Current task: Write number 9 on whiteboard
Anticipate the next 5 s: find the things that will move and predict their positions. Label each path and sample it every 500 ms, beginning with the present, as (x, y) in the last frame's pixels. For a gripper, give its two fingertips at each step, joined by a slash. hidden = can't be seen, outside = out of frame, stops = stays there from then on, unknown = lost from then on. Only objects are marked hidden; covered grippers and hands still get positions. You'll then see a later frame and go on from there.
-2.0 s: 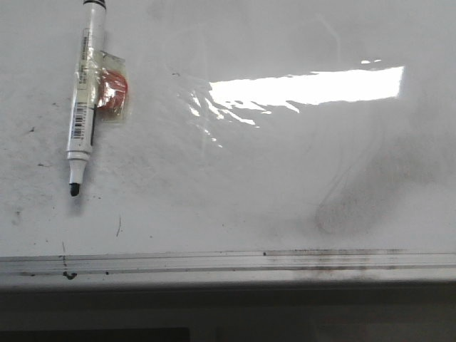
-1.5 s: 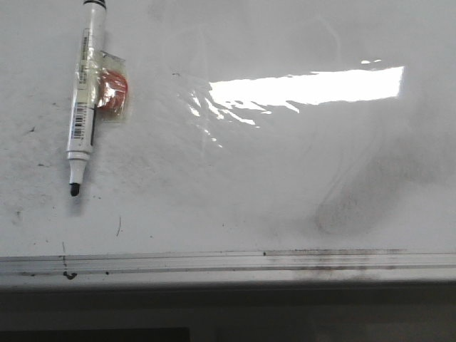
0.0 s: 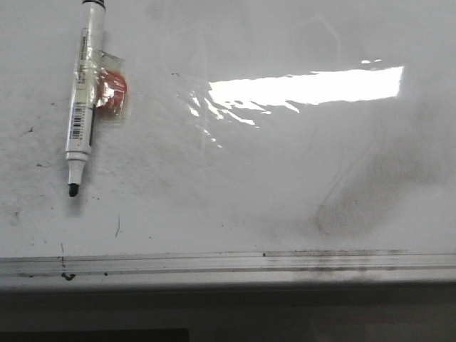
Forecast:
white marker with taped red magnet: (88, 94) (88, 94) (88, 94) (88, 94) (88, 94) (89, 94) (105, 104) (138, 101) (152, 98) (150, 108) (147, 106)
left gripper: outside outside outside outside (18, 115)/(6, 108) (87, 120)/(70, 113) (115, 139)/(97, 130) (124, 154)/(108, 127) (131, 158)/(117, 121) (131, 165)/(118, 127) (83, 115)/(68, 72)
right gripper: outside outside outside outside outside outside outside (329, 23)/(360, 37) (213, 45)/(276, 55) (142, 72)/(200, 78) (146, 68)/(190, 76)

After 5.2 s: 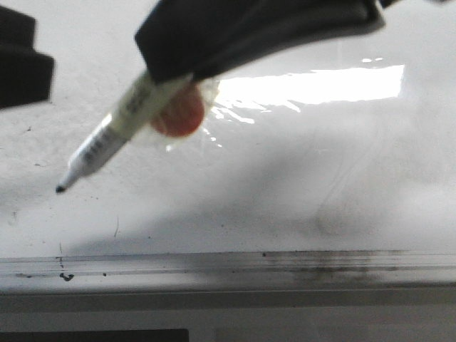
white marker with taped red magnet: (146, 101) (182, 58) (207, 25) (186, 34) (166, 44) (159, 48) (170, 48) (104, 38) (60, 74) (43, 97) (40, 101)
left gripper: (52, 78)/(34, 34) outside outside outside outside (173, 133)/(129, 85) (166, 128)/(137, 91) (111, 89)/(89, 74) (75, 109)/(55, 111) (61, 128)/(42, 135) (58, 119)/(30, 133)
right gripper: (146, 61)/(192, 70) (187, 27)/(222, 33) (216, 0)/(243, 4) (196, 0)/(228, 8) (176, 0)/(213, 12) (170, 2)/(210, 15) (178, 8)/(218, 18) (153, 2)/(237, 21) (149, 0)/(240, 24) (151, 0)/(239, 25) (148, 0)/(232, 13)

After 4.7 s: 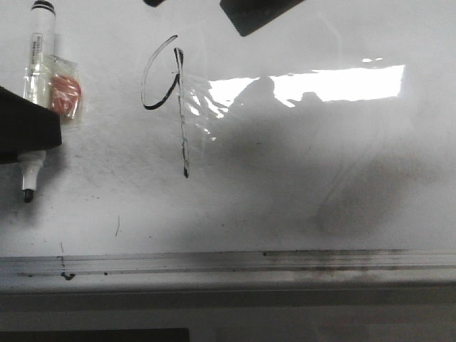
left gripper: (60, 130)/(41, 137) (57, 111)/(23, 130) outside outside outside outside outside outside outside outside outside
right gripper: (151, 0)/(239, 25) (146, 0)/(228, 4) outside outside outside outside outside outside outside outside outside

